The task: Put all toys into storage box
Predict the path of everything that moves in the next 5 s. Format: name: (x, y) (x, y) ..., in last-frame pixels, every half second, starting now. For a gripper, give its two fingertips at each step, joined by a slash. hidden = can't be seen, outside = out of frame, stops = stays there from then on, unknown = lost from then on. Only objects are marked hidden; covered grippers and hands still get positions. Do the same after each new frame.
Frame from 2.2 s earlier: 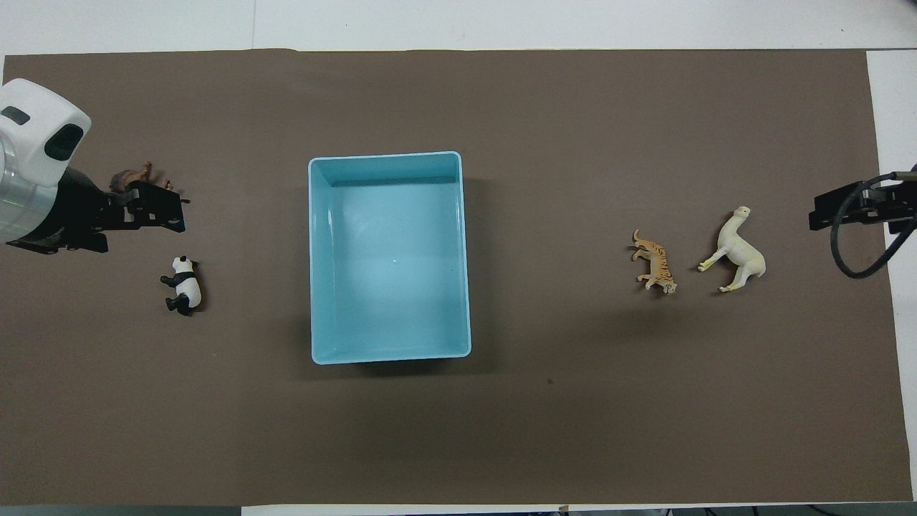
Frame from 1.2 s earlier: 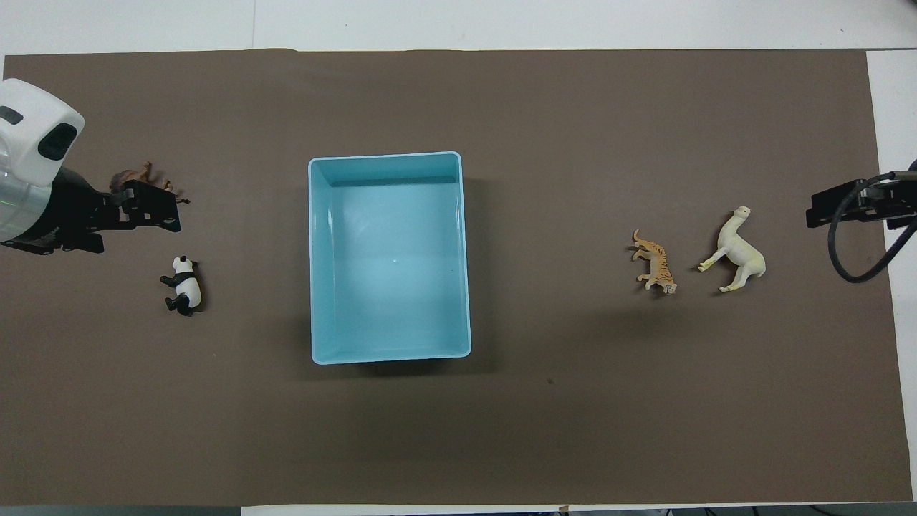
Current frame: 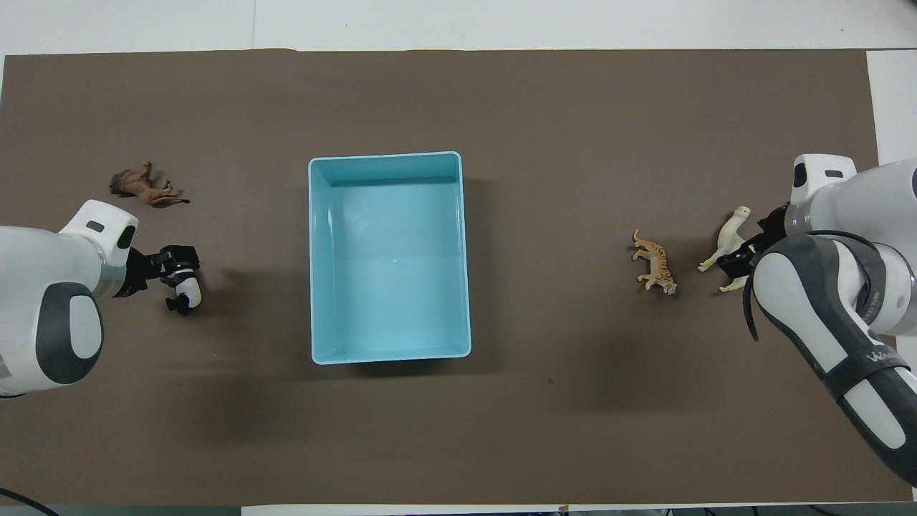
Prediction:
toy panda: (183, 287) (183, 287) (180, 285) (178, 271) (240, 250) (373, 266) (377, 272) stops
cream toy llama: (735, 251) (735, 251) (735, 251) (738, 252) (725, 218) (645, 171) (535, 187) (404, 212) (370, 222) stops
robot's left gripper: (190, 264)/(142, 282) (203, 285)/(156, 301) (196, 290)/(170, 299) (195, 259)/(167, 268) (331, 236)/(304, 253) (372, 246)/(330, 275) (213, 186)/(181, 234) (118, 151)/(99, 199) (109, 158)/(98, 206) (105, 156)/(106, 205) (115, 156)/(122, 205)
robot's right gripper: (763, 232)/(725, 264) (758, 239)/(720, 269) (754, 248)/(719, 275) (759, 244)/(740, 257) (741, 188)/(719, 196) (648, 183)/(623, 183) (521, 196)/(494, 190) (408, 222)/(380, 217) (450, 226)/(389, 220) (650, 156)/(588, 161) (710, 188)/(657, 199)

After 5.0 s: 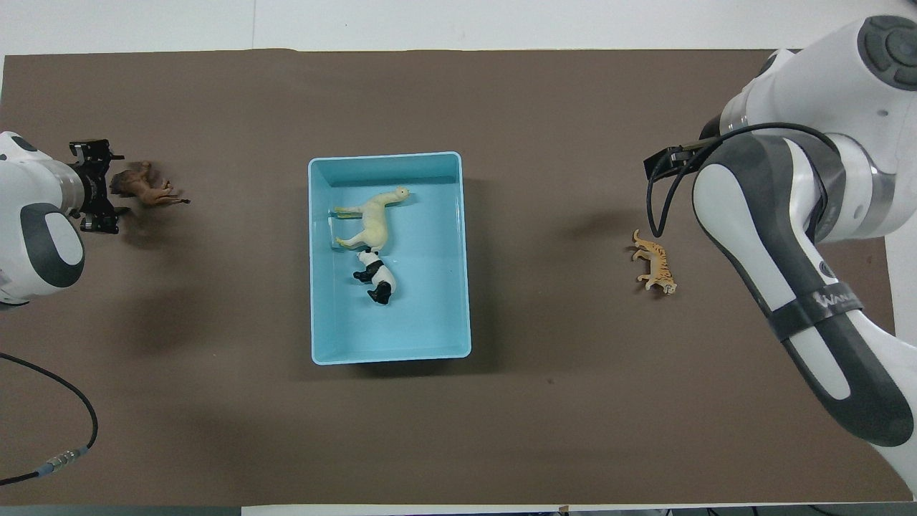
brown toy lion: (146, 186) (140, 193) (135, 173) (162, 159) (304, 209) (428, 268) (428, 268) (431, 269) stops
orange toy tiger: (655, 264) (655, 264) (655, 264) (655, 264) (661, 249) (670, 224) (520, 239) (406, 257) (404, 271) stops
robot's left gripper: (115, 156)/(122, 205) (125, 168)/(129, 196) (128, 155)/(129, 175) (190, 136)/(186, 159) (373, 214)/(360, 238) (328, 195)/(292, 246) (171, 203)/(106, 247) (127, 240)/(48, 260) (112, 249)/(33, 267) stops
robot's right gripper: (710, 183)/(657, 193) (699, 235)/(651, 247) (688, 248)/(641, 260) (683, 257)/(639, 268) (667, 261)/(651, 265) (676, 193)/(657, 195) (486, 204)/(465, 204) (445, 244)/(399, 244) (610, 184)/(547, 188) (804, 178)/(736, 176) (848, 220)/(779, 217)

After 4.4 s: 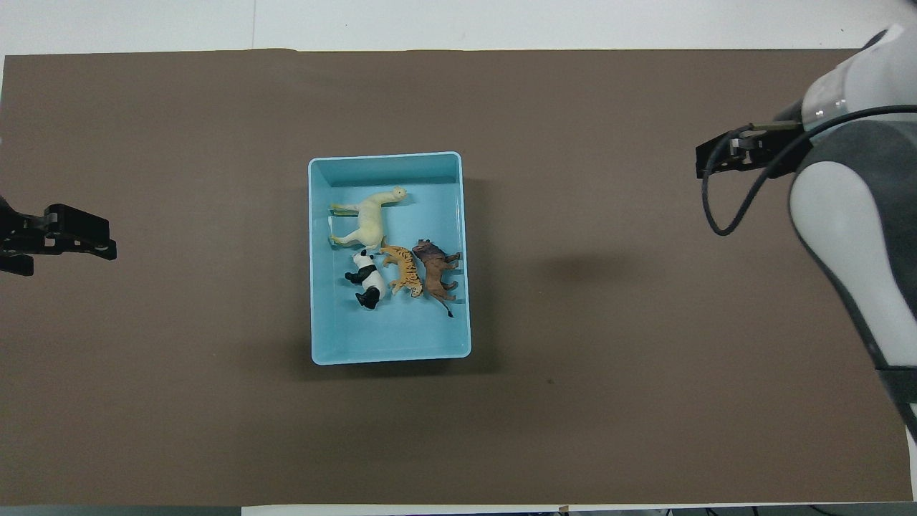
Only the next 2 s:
robot's left gripper: (106, 250)/(28, 265) (112, 248)/(35, 261) (118, 251)/(41, 259) (113, 244)/(35, 250) (132, 245)/(55, 248)
robot's right gripper: (772, 170)/(705, 170) (847, 217)/(778, 214) (866, 206)/(793, 206) (863, 212)/(790, 211) (861, 213)/(789, 212)

